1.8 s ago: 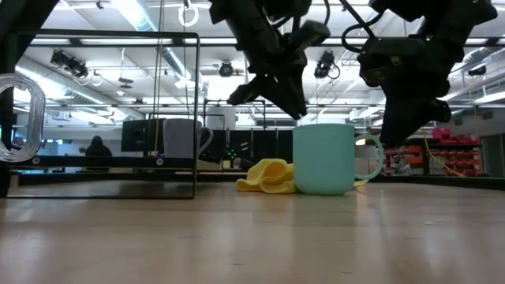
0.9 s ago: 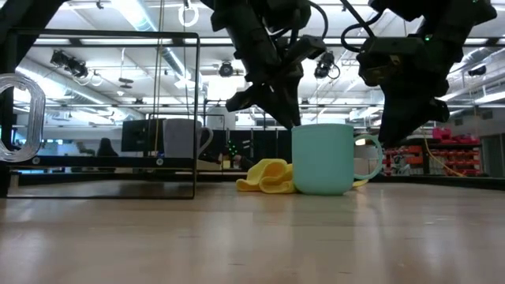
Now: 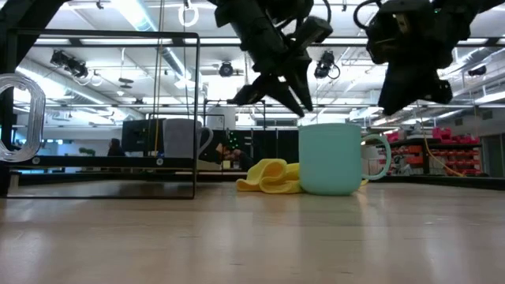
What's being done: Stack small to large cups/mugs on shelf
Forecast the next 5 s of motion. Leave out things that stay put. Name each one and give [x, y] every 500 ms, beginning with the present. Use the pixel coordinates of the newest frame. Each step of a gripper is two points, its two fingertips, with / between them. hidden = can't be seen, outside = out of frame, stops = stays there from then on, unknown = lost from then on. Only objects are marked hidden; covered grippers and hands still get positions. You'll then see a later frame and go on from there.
mint green mug: [338, 159] [338, 159] [338, 159] [343, 159] [342, 158] [344, 146] [328, 98] [266, 72] [220, 83] [188, 102] [173, 121]
robot's left gripper: [302, 116]/[309, 110] [298, 113]/[305, 108] [295, 130]/[303, 125] [300, 134]/[309, 129] [306, 141]/[313, 137] [309, 138]/[311, 138] [304, 99]/[305, 99] [235, 64]/[235, 64] [208, 70]/[209, 69] [163, 85]/[163, 85] [155, 108]/[156, 108]
robot's right gripper: [381, 108]/[386, 115] [387, 117]/[392, 122] [388, 131]/[393, 135] [386, 131]/[391, 136] [384, 130]/[389, 135] [382, 130]/[387, 135] [376, 79]/[381, 87] [388, 72]/[391, 80] [386, 72]/[390, 80] [383, 73]/[386, 81] [381, 74]/[385, 81]

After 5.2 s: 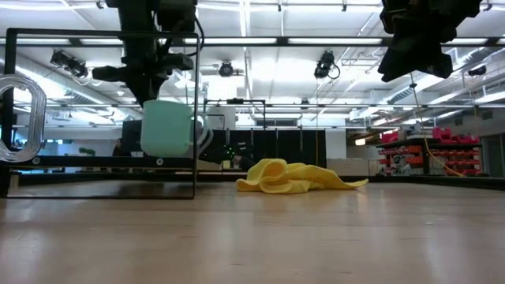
robot's left gripper: [150, 114]/[151, 114] [151, 120]/[153, 120] [151, 120]/[156, 120] [149, 103]/[156, 101] [150, 87]/[156, 84] [155, 85]/[160, 82] [162, 82]/[167, 79] stops
robot's right gripper: [381, 74]/[385, 81] [380, 74]/[384, 81] [380, 74]/[384, 81] [379, 74]/[383, 81] [305, 78]/[309, 86] [257, 101]/[261, 109] [272, 143]/[279, 147] [270, 162]/[282, 169] [262, 164]/[277, 173] [265, 179]/[279, 185] [275, 170]/[275, 170]

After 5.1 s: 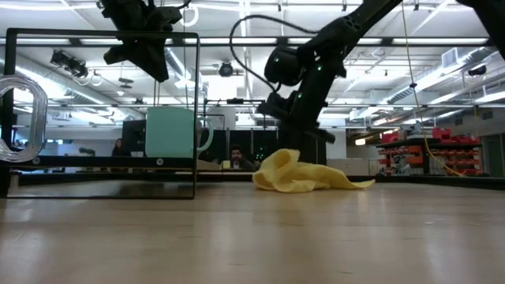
yellow cloth: [305, 174] [344, 156] [361, 165] [371, 171] stops
robot's right gripper: [281, 164]/[281, 164] [339, 130]/[339, 130] [362, 134]/[362, 134] [378, 169]/[378, 169] [366, 172]/[373, 172] [352, 152]/[365, 153] [332, 101]/[345, 110] [269, 106]/[271, 108] [239, 111]/[239, 112] [214, 117]/[214, 117] [203, 126]/[203, 126]

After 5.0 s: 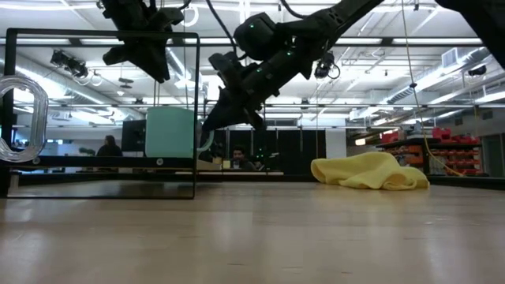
robot's left gripper: [163, 82]/[168, 79] [163, 82]/[168, 80] [163, 80]/[168, 77] [130, 58]/[133, 54] [78, 45]/[81, 42] [60, 55]/[63, 53] [40, 45]/[42, 43] outside outside outside outside
robot's right gripper: [203, 126]/[203, 126] [198, 126]/[198, 126] [225, 89]/[226, 90] [270, 59]/[271, 60] [296, 47]/[296, 49] outside [332, 5]/[332, 7] [336, 33]/[336, 35] [336, 43]/[336, 45] [340, 45]/[339, 47] [352, 57]/[352, 58]

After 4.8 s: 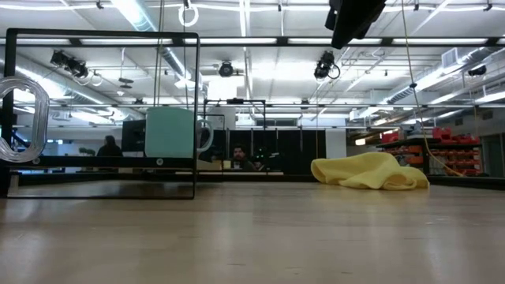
robot's right gripper: [341, 45]/[340, 47] [389, 94]/[386, 97] [378, 95]/[375, 101] [376, 94]/[373, 100] [374, 92]/[371, 99] [370, 91]/[368, 97] stops

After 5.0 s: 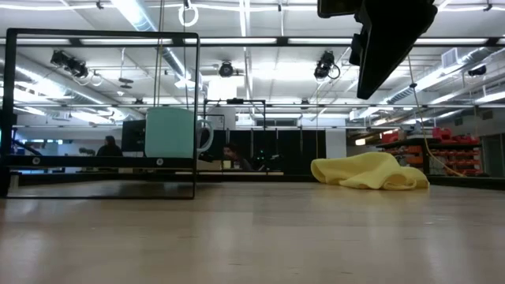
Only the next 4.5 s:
clear glass mug: hidden hidden [143, 93] [147, 97] [154, 104] [149, 120] [145, 124] stops
robot's left gripper: outside outside [136, 61]/[136, 61] [140, 92]/[140, 92] [151, 93]/[151, 93] [145, 103]/[145, 103] [137, 113]/[137, 113] [139, 104]/[141, 103] [136, 91]/[139, 89] [148, 43]/[152, 38]
robot's right gripper: [369, 90]/[366, 97] [369, 90]/[366, 97] [368, 91]/[365, 97] [363, 92]/[361, 98] [363, 92]/[361, 98] [363, 91]/[361, 98] [363, 91]/[361, 97] [362, 91]/[360, 97] [362, 90]/[360, 97] [355, 69]/[354, 77]

